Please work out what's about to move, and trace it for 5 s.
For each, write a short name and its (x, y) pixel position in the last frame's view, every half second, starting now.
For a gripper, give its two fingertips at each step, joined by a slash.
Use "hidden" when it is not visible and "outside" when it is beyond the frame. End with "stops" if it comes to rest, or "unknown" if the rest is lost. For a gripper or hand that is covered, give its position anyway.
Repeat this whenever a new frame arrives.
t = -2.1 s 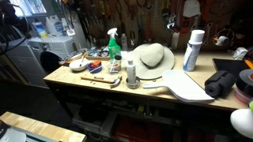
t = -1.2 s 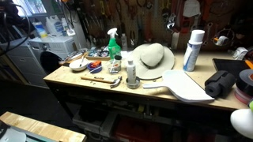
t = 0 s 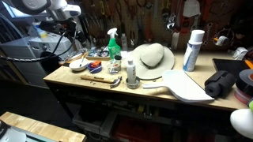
white marker pen: (113, 65) (113, 65) (113, 65) (113, 65) (113, 63) (113, 59) (104, 55) (86, 51) (76, 54) (76, 59) (78, 60)
long thin white stick: (100, 67) (100, 67) (100, 67) (100, 67) (101, 67) (102, 68) (106, 71) (111, 73) stops
gripper: (85, 47)/(75, 44) (104, 38)/(95, 40) (112, 42)/(103, 45) (116, 53)/(106, 55) (120, 54)/(114, 56) (118, 57)/(117, 58) (112, 48)/(110, 48) (87, 44)/(86, 44) (78, 47)/(77, 47) (77, 53)/(75, 53) (84, 54)/(75, 56)

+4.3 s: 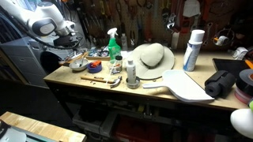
white marker pen: (75, 58) (77, 60) (79, 61) stops
gripper: (77, 50)/(75, 51) (81, 55)/(74, 57) (84, 54)/(76, 56) stops

